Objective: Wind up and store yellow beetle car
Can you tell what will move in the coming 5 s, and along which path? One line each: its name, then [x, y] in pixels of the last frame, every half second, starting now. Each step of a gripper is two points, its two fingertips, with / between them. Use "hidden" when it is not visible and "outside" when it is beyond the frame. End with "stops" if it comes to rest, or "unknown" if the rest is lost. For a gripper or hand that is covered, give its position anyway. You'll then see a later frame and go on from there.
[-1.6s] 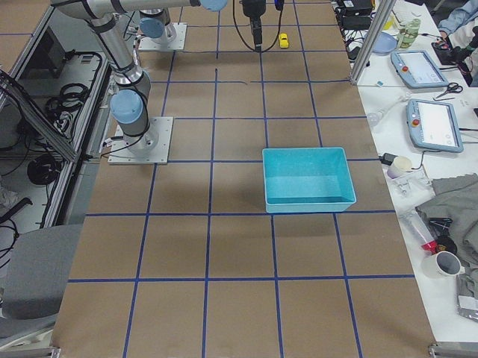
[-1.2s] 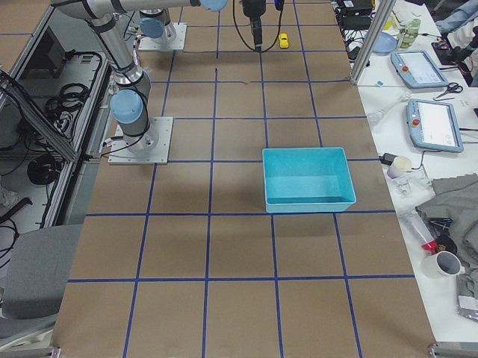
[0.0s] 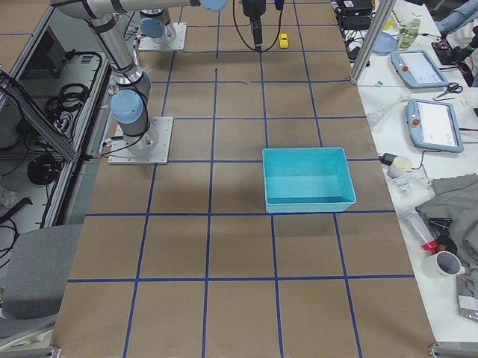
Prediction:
robot's left gripper: outside outside outside outside outside/[286, 4] [277, 16]/[293, 17] [281, 34]/[297, 34] [281, 38]/[296, 38] [277, 41]/[292, 41] [281, 41]/[290, 41] [283, 41]/[290, 41]

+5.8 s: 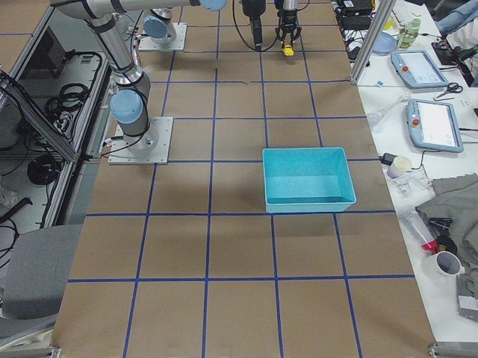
yellow beetle toy car: [288, 49] [285, 49] [284, 43] [284, 36] [283, 36] [283, 54] [283, 73] [281, 119] [280, 143] stops
robot's left gripper: [285, 50]/[292, 50] [283, 50]/[290, 50] [283, 44]/[290, 44] [283, 37]/[290, 37] [281, 30]/[288, 30] [283, 25]/[294, 24] [284, 16]/[299, 15] outside outside outside outside
robot's right gripper: [256, 36]/[259, 51] [256, 36]/[259, 51] [256, 36]/[259, 51] [256, 36]/[259, 51] [256, 36]/[259, 51] [256, 36]/[259, 51] [256, 36]/[258, 51] [256, 36]/[258, 51] [256, 36]/[261, 51] [260, 65]/[278, 74] [277, 107]/[298, 108]

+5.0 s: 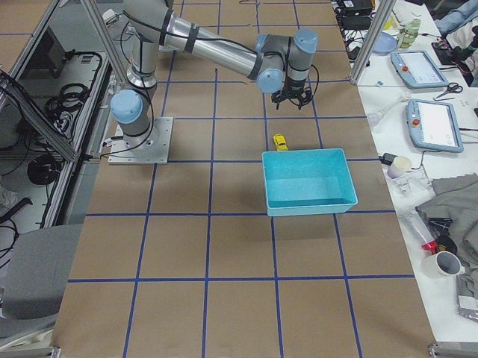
yellow beetle toy car: [280, 143] [280, 143] [280, 143] [281, 143] [285, 141] [300, 133] [307, 147] [306, 177] [298, 186] stops
robot's right gripper: [278, 110]/[298, 110] [280, 134]/[299, 131] [277, 141]/[295, 139] [272, 144]/[290, 142] [278, 145]/[287, 143] [293, 127]/[304, 126] [304, 149]/[315, 150] [300, 177]/[311, 176] [292, 186]/[302, 185] [286, 164]/[308, 165] [276, 91]/[298, 99]

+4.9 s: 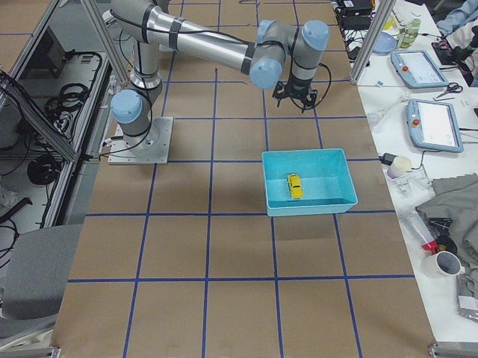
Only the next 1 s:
robot's right gripper: [279, 106]/[301, 112] [265, 49]/[281, 60] [260, 33]/[268, 47]

